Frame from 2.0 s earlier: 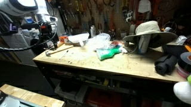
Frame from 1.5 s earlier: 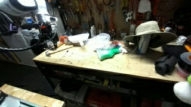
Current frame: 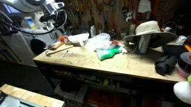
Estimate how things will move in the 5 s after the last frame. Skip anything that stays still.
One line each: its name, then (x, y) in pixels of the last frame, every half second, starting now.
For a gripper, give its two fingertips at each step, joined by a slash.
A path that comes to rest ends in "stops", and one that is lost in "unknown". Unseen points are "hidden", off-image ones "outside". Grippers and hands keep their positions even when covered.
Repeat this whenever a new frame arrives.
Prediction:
gripper: (72, 31)/(64, 33) (77, 33)/(70, 33) (79, 33)/(71, 33) (82, 31)/(75, 31) (87, 28)/(81, 28) (91, 27)/(85, 26) (91, 27)/(85, 26) (93, 26)/(87, 25) (94, 27)/(89, 26) (94, 27)/(91, 27) (94, 27)/(92, 26)

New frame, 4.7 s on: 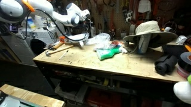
small white bottle: (93, 32) (93, 31) (95, 29) (94, 31) (93, 35) (90, 39) (88, 42) (86, 43) (84, 43) (83, 44) (85, 46)
gripper: (94, 27)/(92, 27) (95, 25)/(93, 25) (95, 23)/(93, 23) (95, 24)/(92, 24) (93, 25)/(91, 25) (91, 29)/(88, 30) (89, 33)/(85, 34) (84, 34)/(81, 35) (83, 33)/(80, 34) (83, 34)/(80, 35) (85, 36)/(81, 37)

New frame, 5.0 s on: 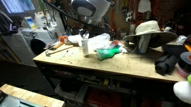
small white bottle: (85, 46) (88, 46) (92, 46) (94, 45) (97, 42) (98, 42) (97, 43) stops
clear plastic bag: (101, 41) (102, 42) (102, 42) (103, 42) (107, 42) (108, 41) (108, 42) (107, 42) (107, 41) stops
gripper: (85, 36)/(81, 37) (88, 37)/(85, 38) (91, 37)/(88, 38) (94, 36)/(91, 37) (98, 34)/(95, 35) (100, 33)/(97, 34) (97, 35)/(95, 36) (98, 35)/(94, 36) (100, 34)/(92, 36) (99, 32)/(90, 33) (93, 32)/(83, 34)

